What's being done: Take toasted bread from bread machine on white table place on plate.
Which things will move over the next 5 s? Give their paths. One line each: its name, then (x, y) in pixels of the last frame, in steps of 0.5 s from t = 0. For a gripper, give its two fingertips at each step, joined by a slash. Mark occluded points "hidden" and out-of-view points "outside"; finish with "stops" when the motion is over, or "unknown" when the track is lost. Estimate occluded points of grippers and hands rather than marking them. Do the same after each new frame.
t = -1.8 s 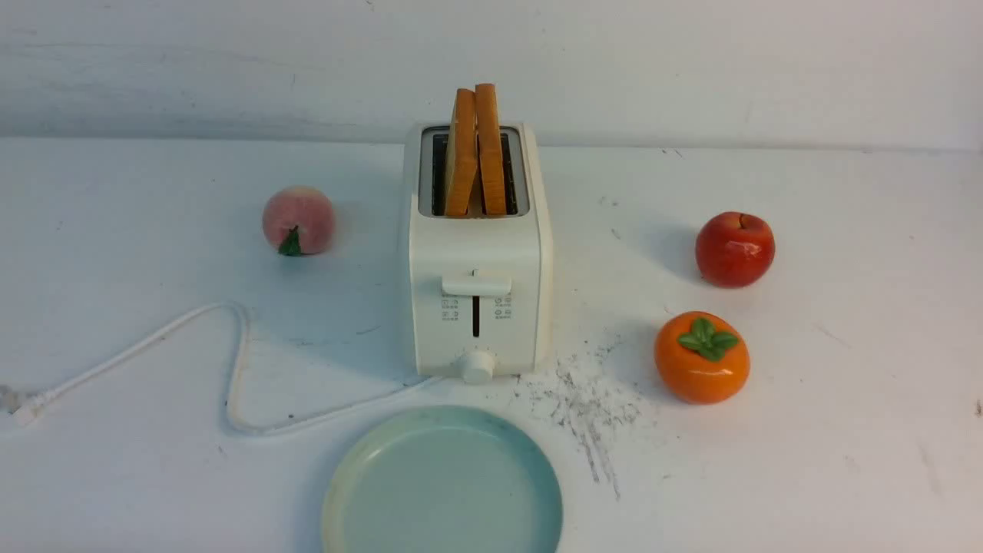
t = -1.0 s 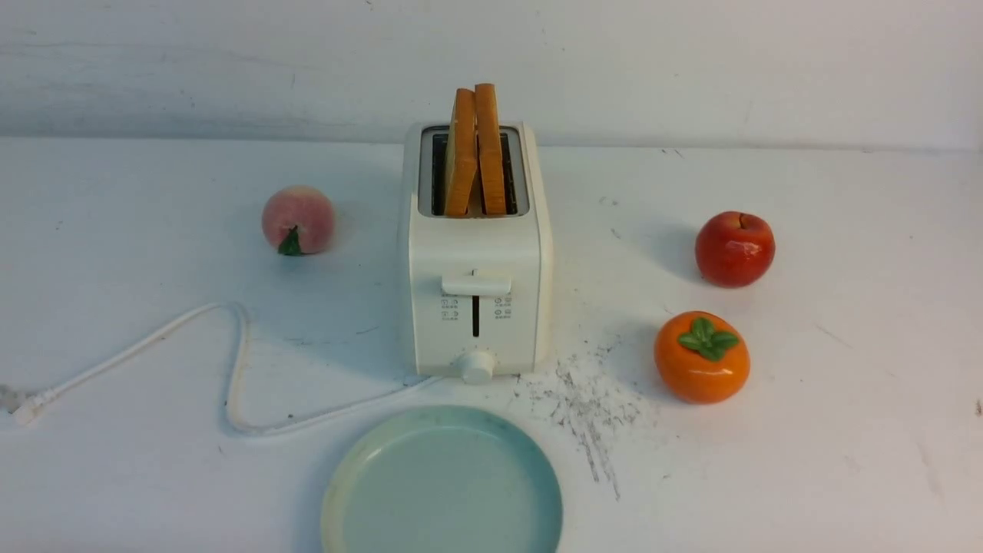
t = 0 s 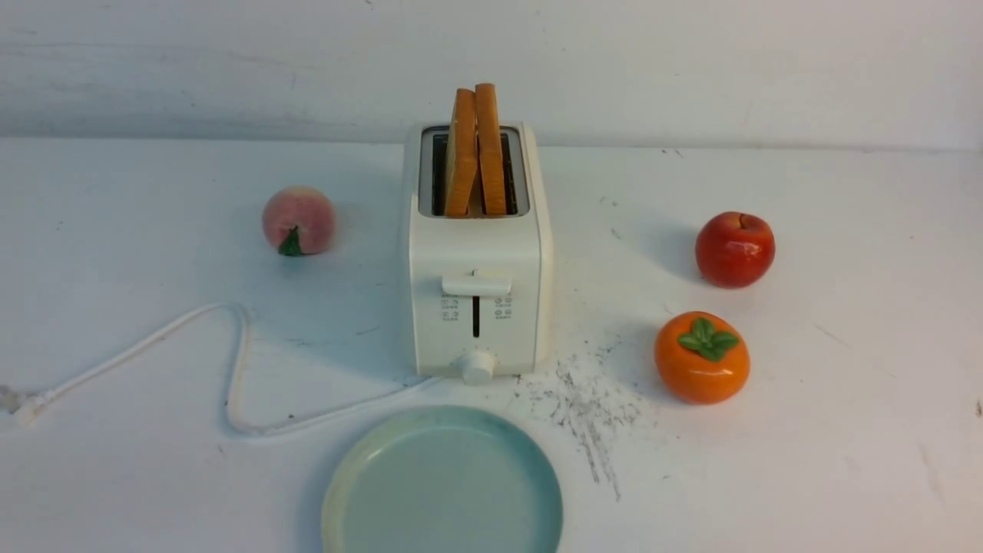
toast slice: (461, 163) (461, 163) (461, 163) (461, 163) (461, 163) (456, 145) (452, 128) (438, 80) (357, 299) (395, 449) (444, 478)
robot's left gripper: outside (32, 449)/(32, 449) (247, 316)/(247, 316) (420, 148)/(420, 148) (440, 174)/(486, 188) (447, 173)/(492, 189) (458, 159)/(465, 162) (431, 75)/(439, 77) (281, 192)/(291, 195) (362, 501)/(369, 506) (401, 461)/(406, 463)
robot's right gripper: outside outside outside (981, 465)/(981, 465) outside (981, 424)/outside (981, 421)/outside (981, 420)/outside (977, 420)/(981, 420) (968, 441)/(975, 441) (964, 466)/(972, 466)

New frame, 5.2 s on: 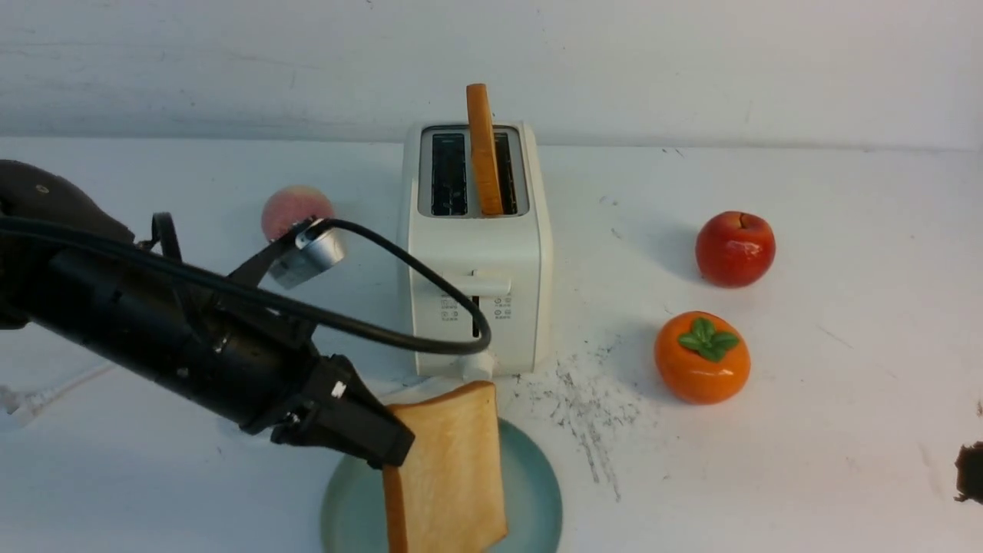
toast slice: (445, 475) (442, 480) (438, 485) (431, 489) stops
toast slice: (485, 160) (485, 160) (485, 160) (485, 160) (485, 160) (488, 150) (503, 101) (518, 51) (546, 228) (474, 443) (445, 483)
pale green plate: (442, 508) (456, 510) (467, 512) stops
robot's left gripper: (398, 454)/(402, 454) (403, 456)/(407, 456) (365, 474)/(370, 475) (294, 438)/(333, 448) (182, 295)/(182, 295) (22, 422)/(22, 422) outside outside outside outside outside
robot's right gripper: (963, 471)/(972, 470) (959, 475)/(969, 475) (957, 479)/(969, 478) (963, 462)/(975, 461) (854, 301)/(865, 302) (545, 156)/(573, 153) (453, 147)/(514, 137) (511, 85)/(526, 81) (620, 137)/(635, 130) (500, 438)/(508, 430) (456, 426)/(475, 415)

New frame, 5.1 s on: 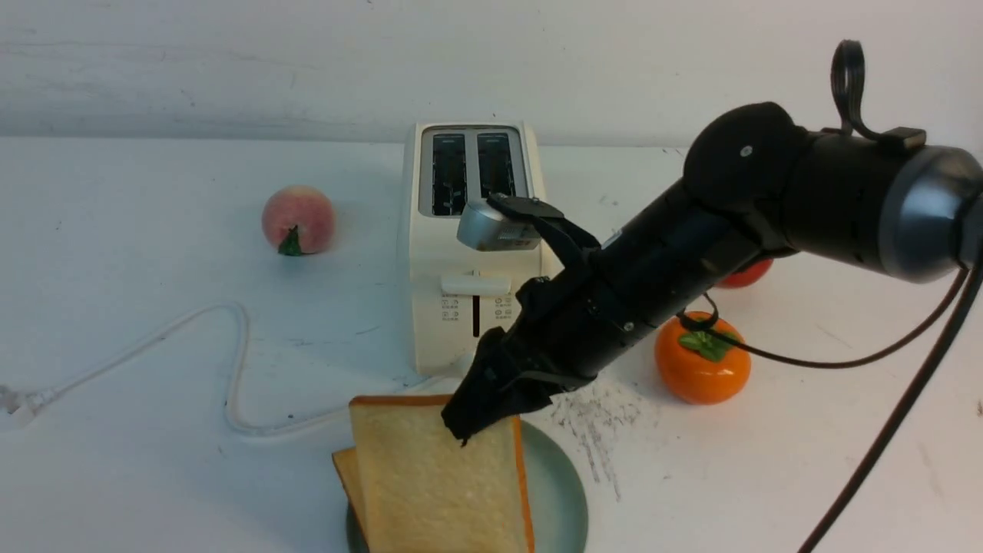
toast slice: (442, 482) (452, 479) (461, 475) (470, 472) stops
robot's right gripper: (452, 426)/(477, 412) (489, 427)/(518, 401) (487, 374)/(515, 344) (681, 119)/(696, 108) outside outside outside outside stops

